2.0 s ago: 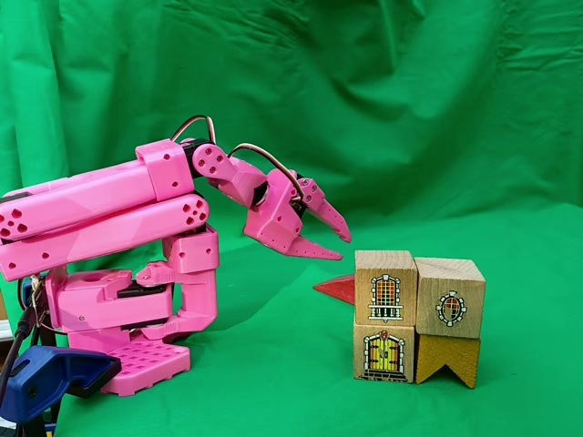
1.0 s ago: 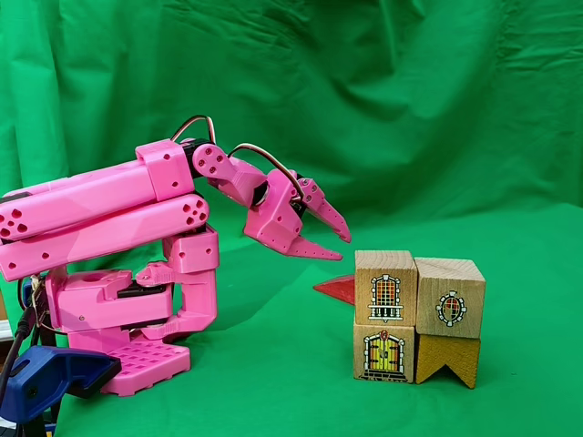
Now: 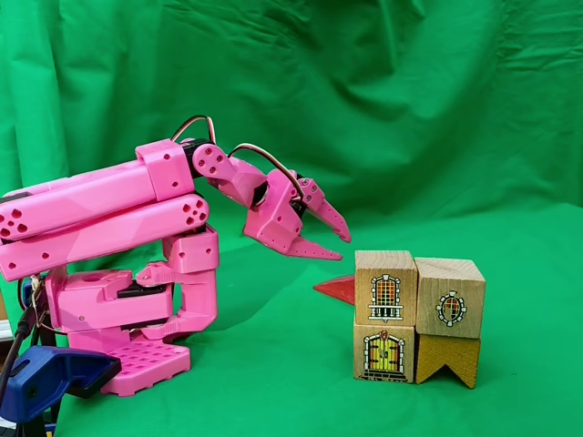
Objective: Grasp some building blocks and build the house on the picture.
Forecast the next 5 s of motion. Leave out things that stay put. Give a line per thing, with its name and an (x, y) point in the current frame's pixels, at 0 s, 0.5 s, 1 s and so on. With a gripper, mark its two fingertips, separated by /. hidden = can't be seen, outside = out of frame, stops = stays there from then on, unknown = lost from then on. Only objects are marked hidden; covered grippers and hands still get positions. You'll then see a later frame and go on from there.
pink gripper: (341, 258)/(349, 241) (341, 255)/(349, 238) (341, 252)/(349, 235) (348, 227)/(355, 211) (353, 227)/(361, 208) (354, 232)/(368, 198) (355, 234)/(373, 206) (354, 246)/(375, 222) (351, 266)/(374, 245) (355, 280)/(382, 257) (344, 292)/(378, 269)

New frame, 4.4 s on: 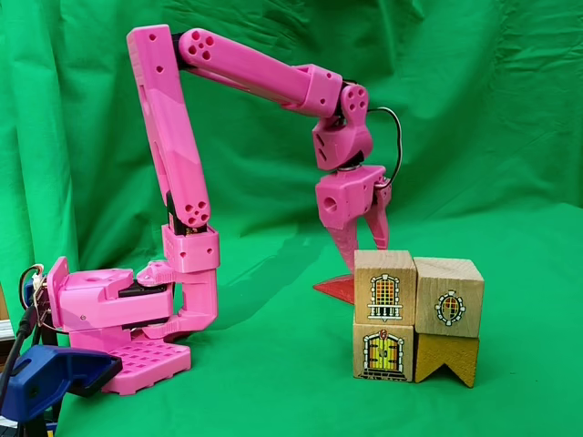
red wedge block: (367, 290) (367, 290) (367, 290) (367, 290) (366, 291) (366, 291) (370, 275) (371, 269) (362, 254) (365, 239) (368, 225)
pink gripper: (358, 277)/(383, 254) (344, 292)/(378, 269) (343, 293)/(378, 269) (346, 295)/(377, 272) (349, 296)/(376, 274) (352, 298)/(374, 277) (358, 285)/(383, 264) (358, 280)/(383, 259) (348, 262)/(373, 242) (355, 250)/(376, 229) (363, 238)/(375, 216)

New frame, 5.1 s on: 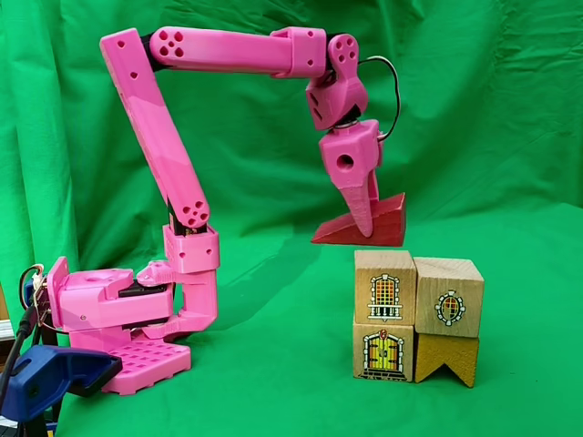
red wedge block: (367, 223) (375, 212) (403, 198) (422, 189) (427, 194) (407, 192) (415, 188) (415, 206) (431, 210) (436, 218) (435, 231)
pink gripper: (367, 236)/(373, 215) (381, 222)/(382, 204) (407, 209)/(404, 192) (428, 197)/(422, 182) (431, 203)/(425, 186) (408, 201)/(406, 184) (414, 197)/(418, 179) (417, 215)/(417, 195) (435, 219)/(432, 199) (440, 229)/(436, 208) (439, 244)/(435, 222)

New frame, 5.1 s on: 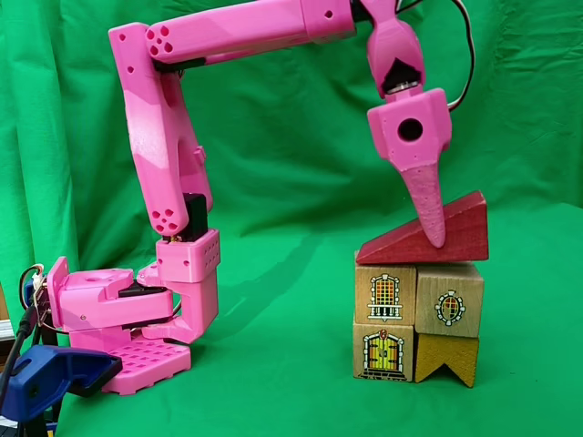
red wedge block: (435, 234) (435, 237) (436, 240) (436, 243) (437, 245) stops
pink gripper: (438, 247)/(435, 225) (439, 247)/(433, 223) (439, 246)/(432, 222) (440, 246)/(431, 220) (440, 246)/(429, 219) (434, 242)/(423, 214) (402, 221)/(395, 199) (370, 201)/(368, 183) (324, 232)/(324, 214) (300, 271)/(300, 250) (293, 306)/(291, 282)

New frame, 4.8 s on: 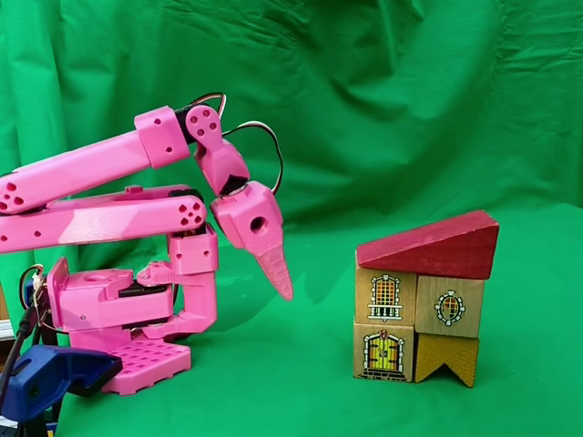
pink gripper: (290, 300)/(289, 276) (299, 316)/(295, 292) (306, 319)/(303, 299) (310, 315)/(309, 302) (312, 312)/(312, 301) (318, 304)/(320, 292) (331, 290)/(335, 279) stops

